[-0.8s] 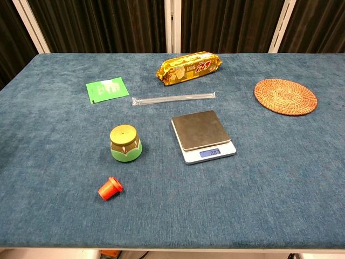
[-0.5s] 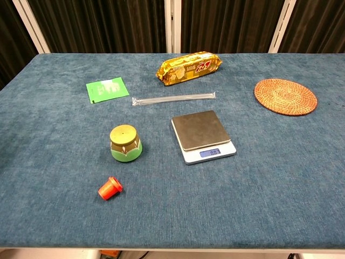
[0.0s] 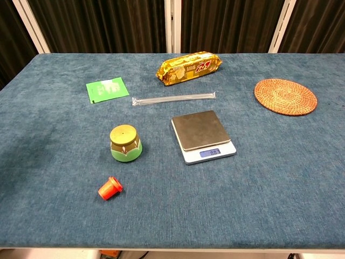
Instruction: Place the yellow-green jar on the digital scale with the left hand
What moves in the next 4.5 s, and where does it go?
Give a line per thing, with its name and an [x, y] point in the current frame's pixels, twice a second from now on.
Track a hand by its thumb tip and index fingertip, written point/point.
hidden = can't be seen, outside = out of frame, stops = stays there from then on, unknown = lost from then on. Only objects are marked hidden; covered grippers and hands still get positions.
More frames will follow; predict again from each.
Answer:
yellow-green jar: [126, 143] [126, 143] [126, 143] [126, 143] [124, 145] [132, 131] [171, 120] [201, 117] [206, 119] [209, 118]
left robot hand: outside [68, 147]/[112, 73] [115, 159]/[163, 97] [122, 167]/[165, 118] [125, 163]/[147, 136] [136, 145]/[148, 124] [178, 133]/[187, 113] [210, 129]/[218, 110] [211, 131]/[226, 104] [205, 130]/[231, 93]

